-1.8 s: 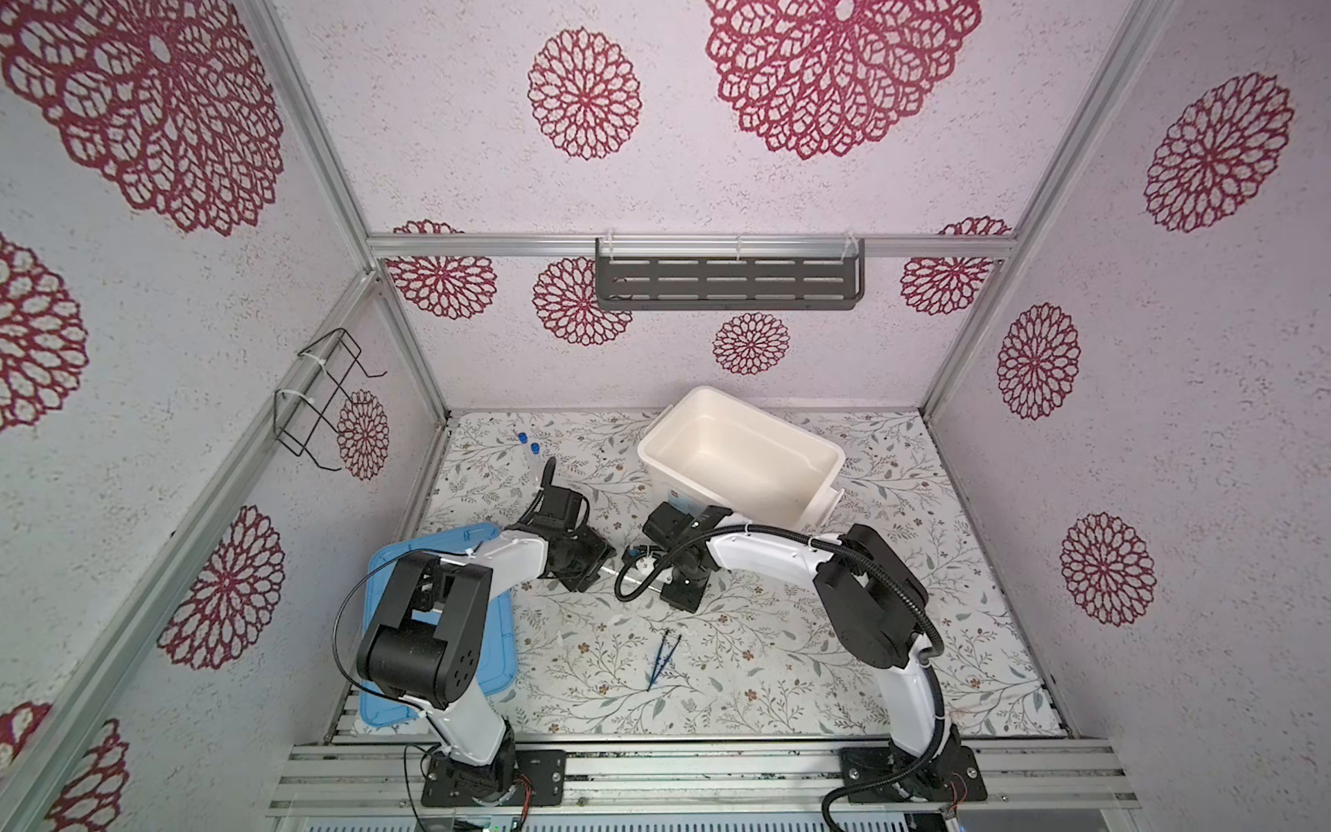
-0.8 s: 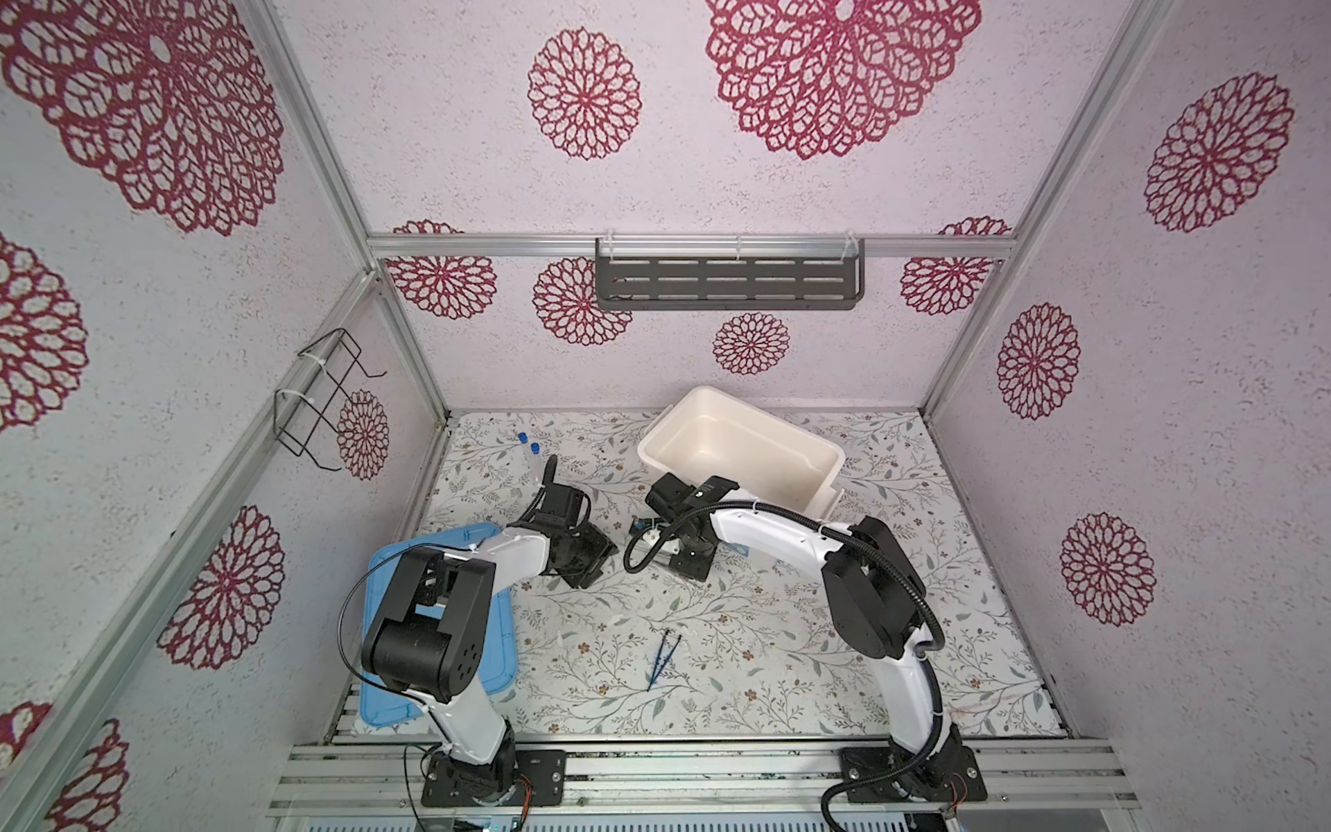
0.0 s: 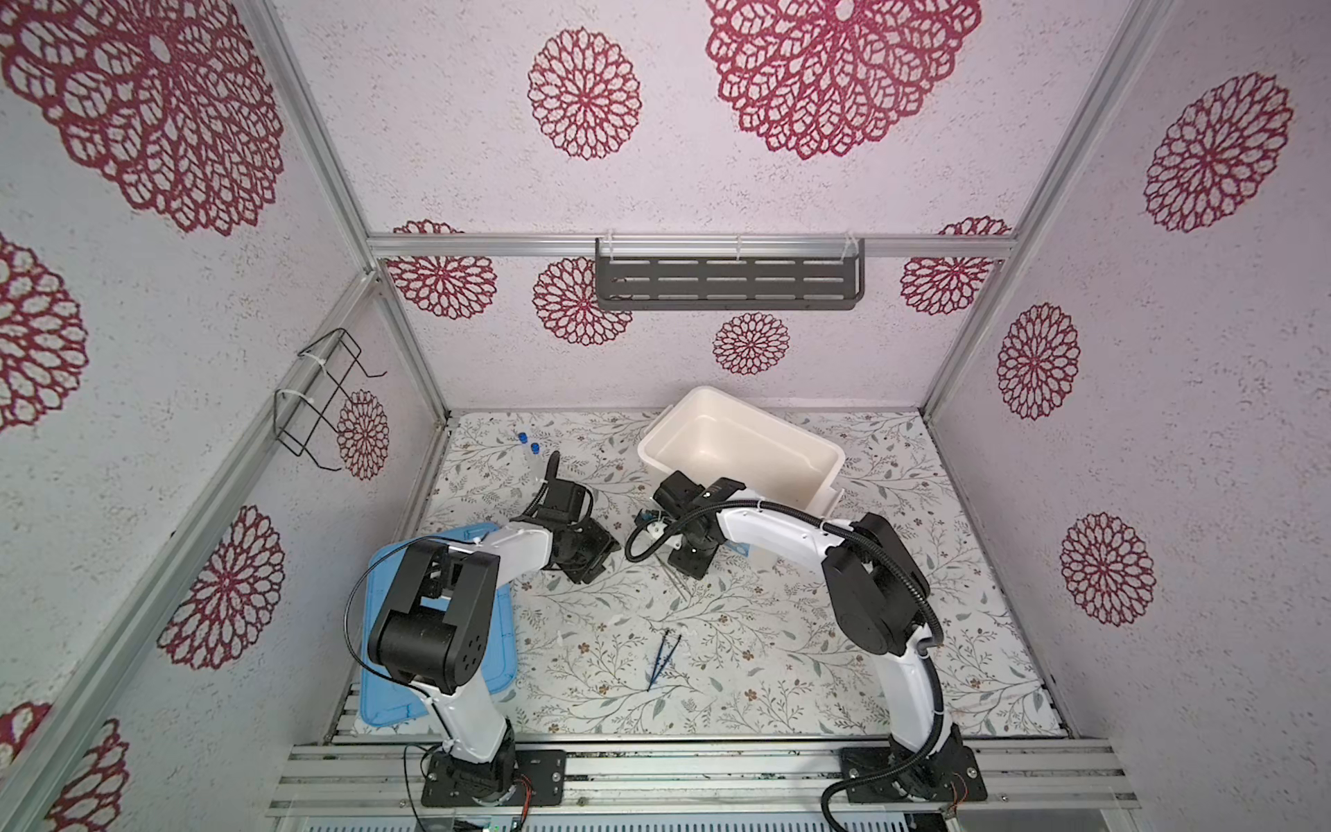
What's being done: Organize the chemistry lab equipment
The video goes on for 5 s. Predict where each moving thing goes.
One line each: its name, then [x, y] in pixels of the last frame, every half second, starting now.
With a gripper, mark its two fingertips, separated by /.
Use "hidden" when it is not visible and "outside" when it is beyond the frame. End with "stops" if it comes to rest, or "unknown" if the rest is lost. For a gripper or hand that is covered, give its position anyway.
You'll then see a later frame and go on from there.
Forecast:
robot's left gripper: [603, 567]/[618, 547] [603, 567]/[617, 547] [602, 567]/[616, 547] [601, 568]/[616, 548] [602, 567]/[616, 547] [602, 568]/[616, 547] [602, 556]/[617, 534] [605, 535]/[617, 523] [615, 538]/[628, 526] stops
robot's right gripper: [685, 571]/[695, 554] [686, 562]/[697, 554] [692, 570]/[698, 565] [689, 564]/[692, 562] [690, 575]/[692, 573] [686, 574]/[697, 566] [683, 566]/[693, 557] [712, 519]/[730, 503] [740, 499]/[762, 480] [743, 492]/[765, 470] [745, 492]/[768, 467]

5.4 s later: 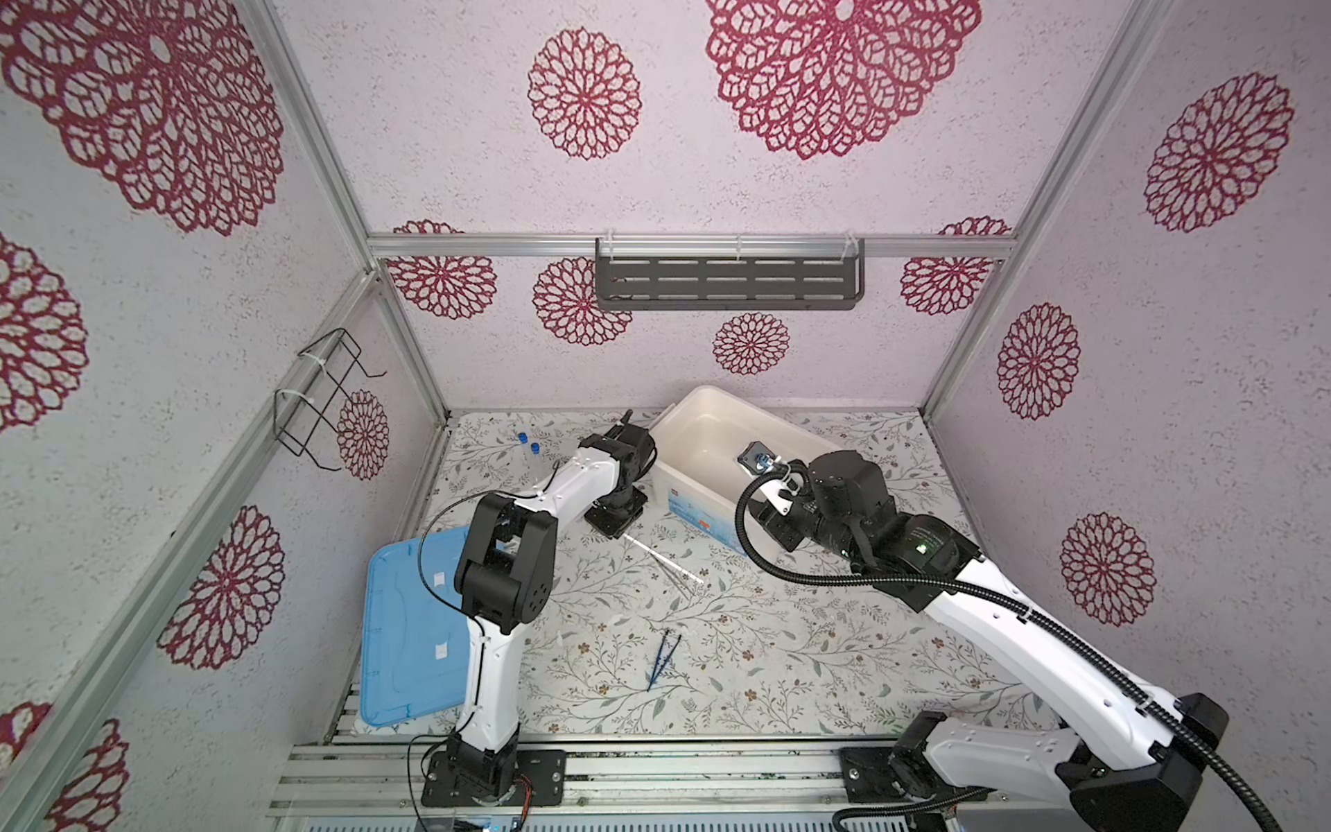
white plastic bin: [740, 470] [740, 470] [742, 470] [790, 485] stops
metal tweezers: [674, 576] [674, 576] [674, 576] [674, 576] [674, 576] [674, 576] [664, 586] [641, 609] [617, 633] [603, 647] [603, 647]
robot's right gripper: [746, 499]/[768, 473] [735, 520]/[759, 493] [736, 513]/[746, 505] [756, 520]/[764, 516] [748, 497]/[770, 489] [753, 476]/[777, 464] [755, 475]/[780, 461] [743, 488]/[765, 471] [706, 558]/[724, 534] [692, 590]/[710, 567] [671, 589]/[688, 567]

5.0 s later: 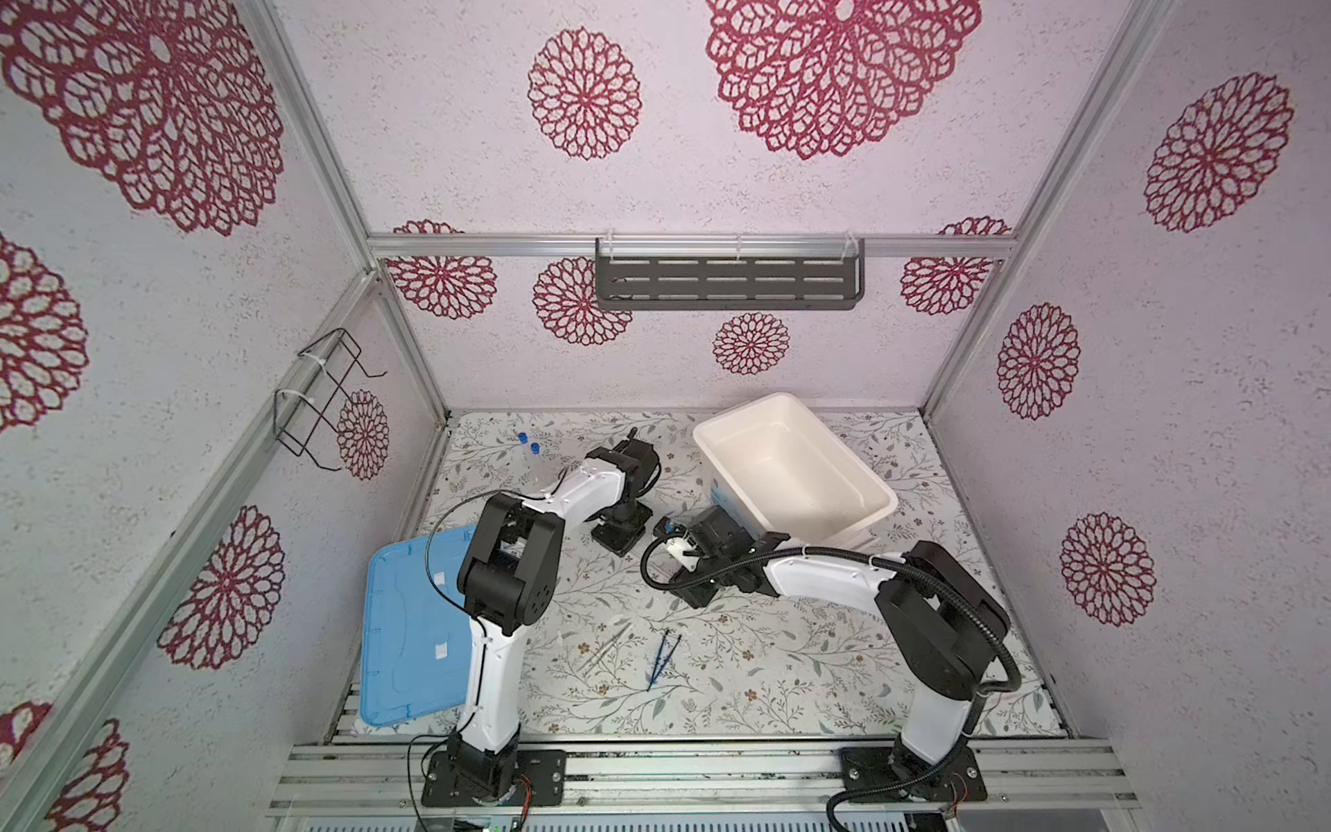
robot's left gripper: [626, 549]/[627, 547] [627, 549]/[629, 547] [628, 550]/[629, 548] [627, 550]/[632, 543] [616, 532]/[631, 508] [590, 498]/[619, 459] [594, 563]/[633, 543] [592, 621]/[634, 610] [592, 643]/[636, 632] [586, 645]/[629, 639] [594, 650]/[617, 650]
robot's right gripper: [671, 589]/[688, 567] [666, 585]/[678, 570] [669, 581]/[674, 574] [670, 580]/[673, 577] [676, 565]/[679, 562] [727, 521]/[730, 518] [814, 493]/[817, 492] [810, 507]/[813, 506] [806, 513]/[810, 511] [798, 503]/[815, 496] [837, 431]/[863, 422]

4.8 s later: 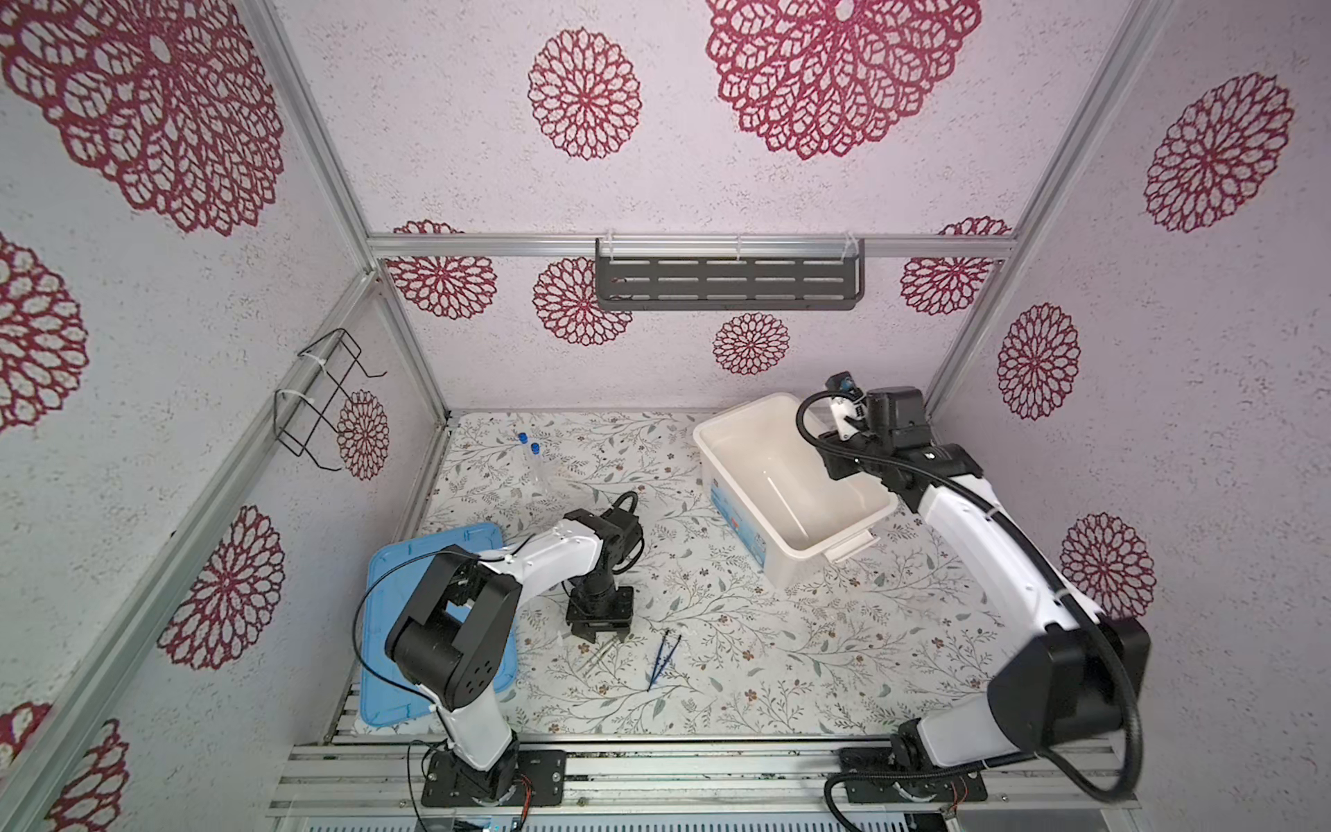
metal tweezers: [603, 647] [606, 651] [627, 619] [669, 534] [702, 483] [726, 466] [760, 456] [776, 490] [781, 509] [782, 514] hidden
robot's left gripper: [596, 643]/[623, 643] [606, 649]/[613, 650] [620, 632]/[622, 632] [666, 516]/[667, 516] [709, 478]/[709, 477] [716, 478]/[719, 475] [673, 516]/[690, 503] [624, 570]/[650, 558] [590, 608]/[621, 598] [554, 584]/[595, 573] [472, 595]/[526, 563]
robot's right gripper: [817, 445]/[840, 437] [841, 439]/[868, 430] [823, 449]/[850, 438] [731, 532]/[748, 517] [710, 514]/[715, 511] [714, 501]/[714, 501] [767, 480]/[768, 480] [790, 502]/[792, 501] [786, 516]/[795, 512] [784, 481]/[804, 472] [736, 477]/[749, 446]

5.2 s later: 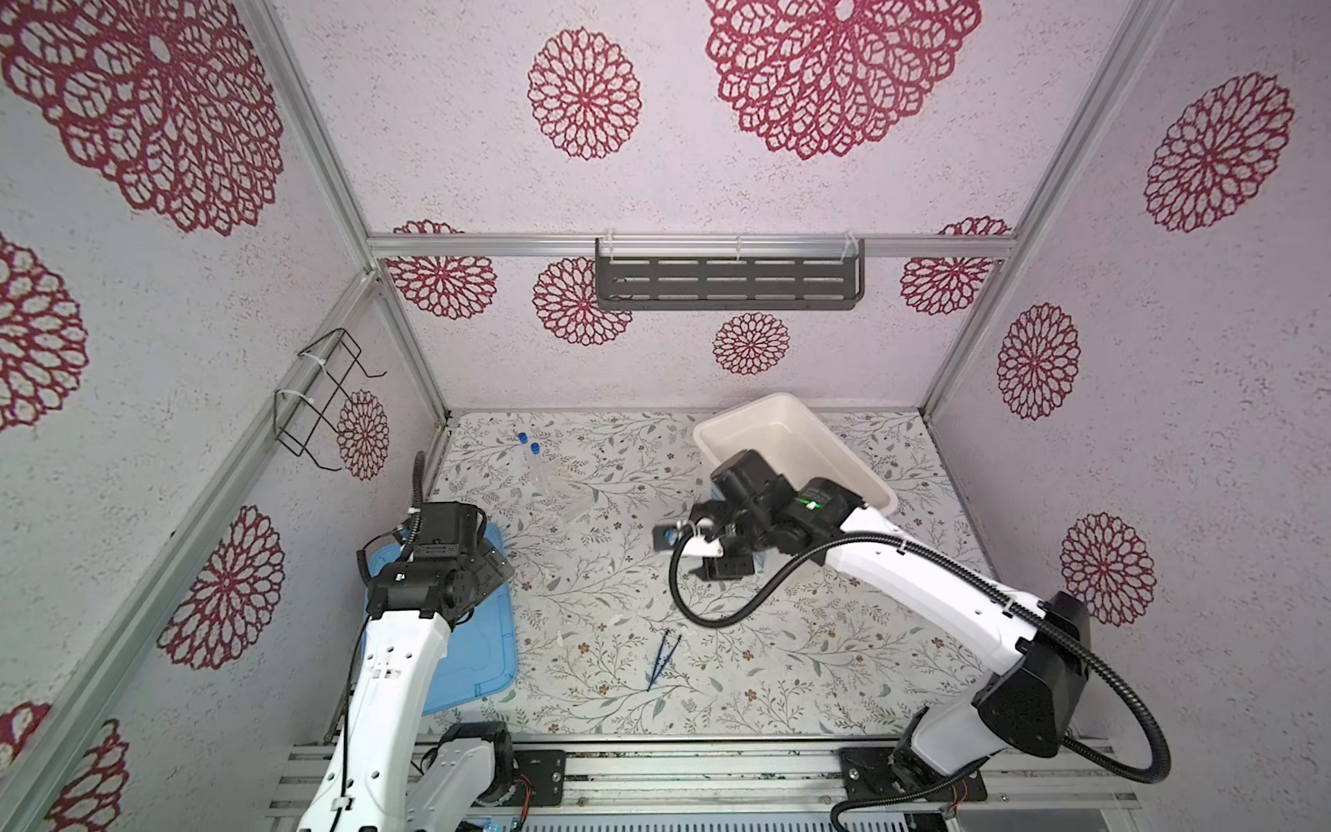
blue bin lid: [437, 624] [437, 624] [437, 624] [437, 624] [437, 624] [437, 624] [437, 624] [437, 624] [439, 626] [445, 632] [480, 632]
blue tweezers: [661, 659] [661, 659] [661, 659] [663, 655] hidden hidden hidden [772, 510] [772, 513] [772, 514] hidden
robot's left gripper: [442, 611]/[492, 568] [440, 626]/[486, 581] [449, 623]/[494, 579] [449, 620]/[494, 577] [474, 617]/[514, 579] [498, 633]/[534, 602] [498, 635]/[536, 606] [499, 635]/[529, 610] [513, 627]/[521, 620] [520, 619]/[522, 618] [522, 567]/[523, 565]
robot's right gripper: [695, 568]/[690, 527] [671, 671]/[651, 635] [671, 668]/[659, 651] [662, 653]/[660, 649] [645, 540]/[645, 535] [774, 443]/[777, 441] [773, 496]/[776, 494] [771, 495]/[787, 486] [790, 439]/[812, 427] [774, 466]/[795, 452] [656, 543]/[672, 510]

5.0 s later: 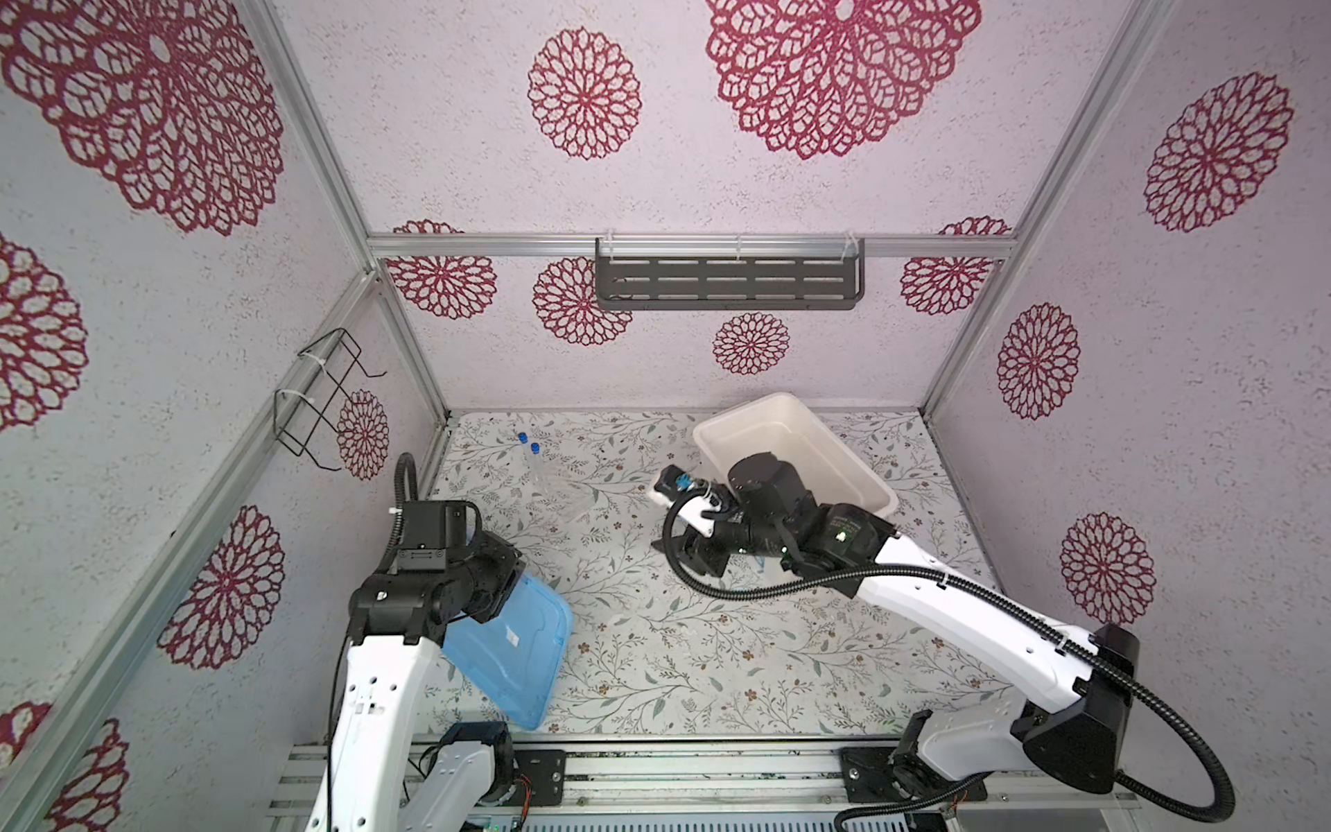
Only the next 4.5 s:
blue bin lid: [480, 632] [520, 566] [597, 498] [667, 442] [727, 404] [755, 400] [761, 418] [763, 431] [759, 437] [757, 441]
robot's left gripper: [522, 567]/[523, 565] [531, 514]/[532, 512] [606, 450]/[606, 448] [684, 415]/[685, 414] [734, 359]/[735, 357] [786, 364]/[787, 362] [769, 402]/[770, 401] [736, 432]/[736, 430] [711, 449]/[711, 447] [708, 472]/[708, 466]
robot's right gripper: [656, 543]/[672, 510] [639, 566]/[656, 534] [687, 594]/[701, 550] [688, 537]/[705, 522] [744, 492]/[754, 487] [844, 471]/[852, 467] [807, 535]/[839, 500] [792, 547]/[827, 503] [789, 530]/[826, 485] [750, 469]/[790, 445]

